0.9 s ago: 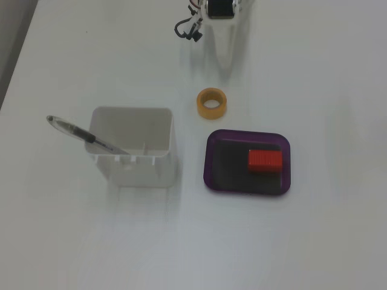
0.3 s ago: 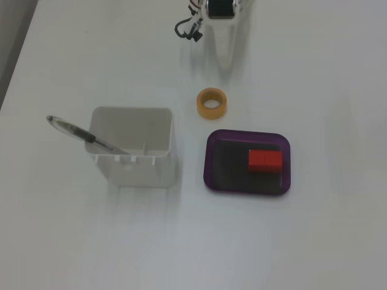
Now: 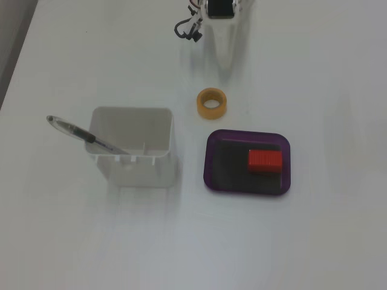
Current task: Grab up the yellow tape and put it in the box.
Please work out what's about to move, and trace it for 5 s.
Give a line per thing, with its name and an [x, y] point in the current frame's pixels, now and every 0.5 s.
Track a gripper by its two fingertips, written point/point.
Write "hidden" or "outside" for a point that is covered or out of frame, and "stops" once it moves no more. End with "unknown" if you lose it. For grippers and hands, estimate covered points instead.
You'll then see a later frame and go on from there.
yellow tape roll: [212, 103] [212, 103] [212, 103] [212, 103] [216, 89] [240, 86] [249, 102] [231, 138] [229, 156] [230, 166] [230, 166]
gripper: [223, 67]/[223, 67] [220, 59]/[219, 59] [216, 76]/[213, 85] [216, 89]/[214, 100] [218, 86]/[218, 86] [253, 60]/[253, 60] [239, 114]/[239, 114] [227, 139]/[227, 140] [228, 141]/[228, 143] [236, 114]/[236, 118] [242, 15]/[243, 14]

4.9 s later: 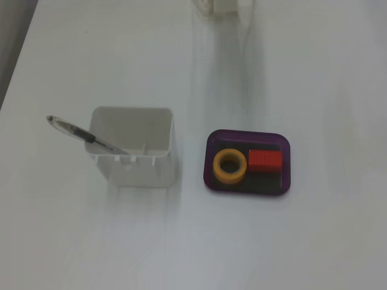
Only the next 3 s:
gripper: [243, 23]/[243, 23] [224, 44]/[223, 44] [220, 67]/[219, 68] [229, 62]/[229, 62] stops

